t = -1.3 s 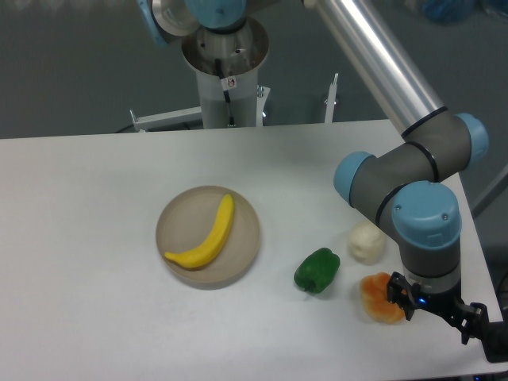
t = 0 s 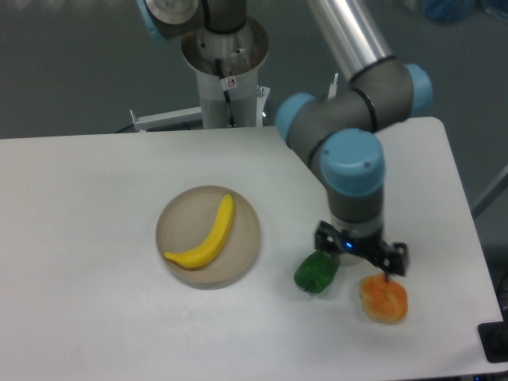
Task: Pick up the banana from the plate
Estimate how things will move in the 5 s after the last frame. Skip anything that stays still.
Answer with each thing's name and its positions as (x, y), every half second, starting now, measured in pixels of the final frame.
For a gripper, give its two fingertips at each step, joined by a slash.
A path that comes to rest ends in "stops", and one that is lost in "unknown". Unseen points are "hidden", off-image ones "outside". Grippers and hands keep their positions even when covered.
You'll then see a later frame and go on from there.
yellow banana: (210, 239) (210, 239) (210, 239) (210, 239) (210, 239) (207, 239) (204, 239) (232, 248) (291, 239) (340, 229) (358, 225)
gripper: (386, 277)/(338, 262) (318, 238)/(272, 225) (265, 233)/(224, 219) (248, 233)/(210, 219) (242, 232)/(205, 218) (232, 233)/(207, 224) (225, 233)/(215, 229) (250, 241)/(239, 237) (321, 238)/(309, 234) (372, 219)/(360, 214) (389, 217)/(377, 212)

